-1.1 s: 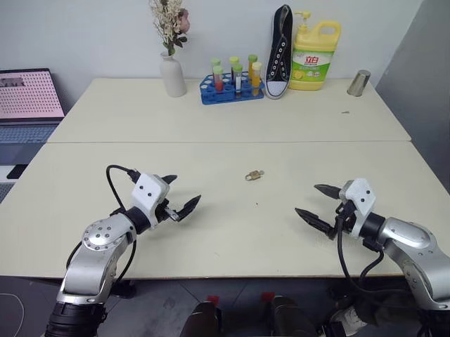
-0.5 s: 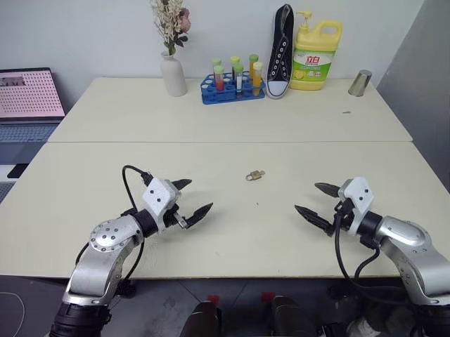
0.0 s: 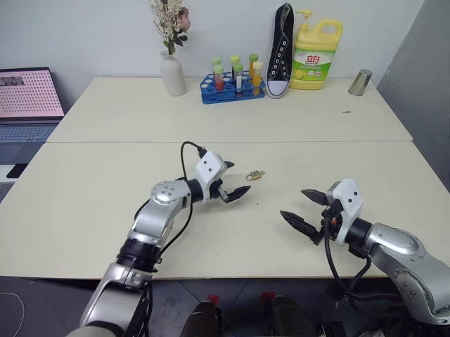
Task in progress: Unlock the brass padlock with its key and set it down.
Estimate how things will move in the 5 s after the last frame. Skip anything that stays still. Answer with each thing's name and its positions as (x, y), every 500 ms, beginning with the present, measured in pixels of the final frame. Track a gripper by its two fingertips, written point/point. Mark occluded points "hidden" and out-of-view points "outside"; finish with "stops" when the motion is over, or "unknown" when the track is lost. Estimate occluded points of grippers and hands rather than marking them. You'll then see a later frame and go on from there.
brass padlock: (254, 176) (254, 176) (253, 178) (247, 188) (228, 206) (230, 205) (235, 204) stops
small metal key: (261, 173) (261, 173) (261, 176) (256, 186) (242, 205) (244, 204) (248, 204) (248, 206) (246, 205) (246, 205) (248, 208)
left gripper: (234, 164)/(251, 186) (250, 167)/(264, 186) (253, 174)/(261, 186) (249, 184)/(252, 192) (233, 199)/(232, 210) (235, 197)/(234, 209) (238, 197)/(237, 209) stops
right gripper: (301, 191)/(280, 211) (300, 185)/(274, 202) (301, 188)/(275, 205) (292, 192)/(269, 213) (268, 202)/(254, 230) (251, 198)/(242, 222) (246, 201)/(241, 212) (246, 205)/(245, 208) (243, 205)/(243, 207) (247, 202)/(245, 208) (254, 197)/(247, 216)

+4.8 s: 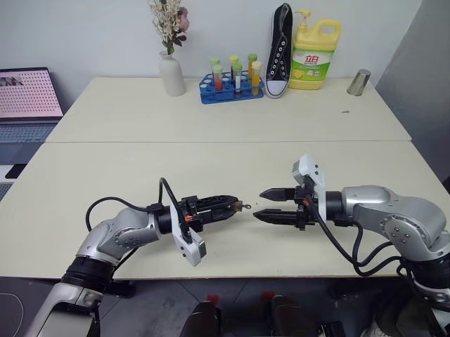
brass padlock: (234, 206) (238, 208) (238, 207) (238, 206) (244, 201) (239, 201) (239, 201) (239, 201) (239, 201) (240, 201) (238, 215)
left gripper: (238, 199)/(236, 210) (242, 201)/(240, 212) (237, 201)/(237, 219) (231, 200)/(234, 226) (208, 187)/(217, 216) (230, 196)/(228, 201) (230, 198)/(230, 204) (229, 200)/(229, 205) (228, 202)/(228, 206) (219, 210)/(219, 213) (201, 218)/(205, 250)
right gripper: (259, 195)/(253, 214) (245, 199)/(238, 218) (245, 200)/(240, 214) (244, 202)/(241, 211) (249, 199)/(247, 206) (244, 198)/(242, 206) (244, 198)/(241, 206) (244, 198)/(241, 206) (244, 199)/(242, 207) (245, 201)/(243, 209) (244, 213)/(241, 221)

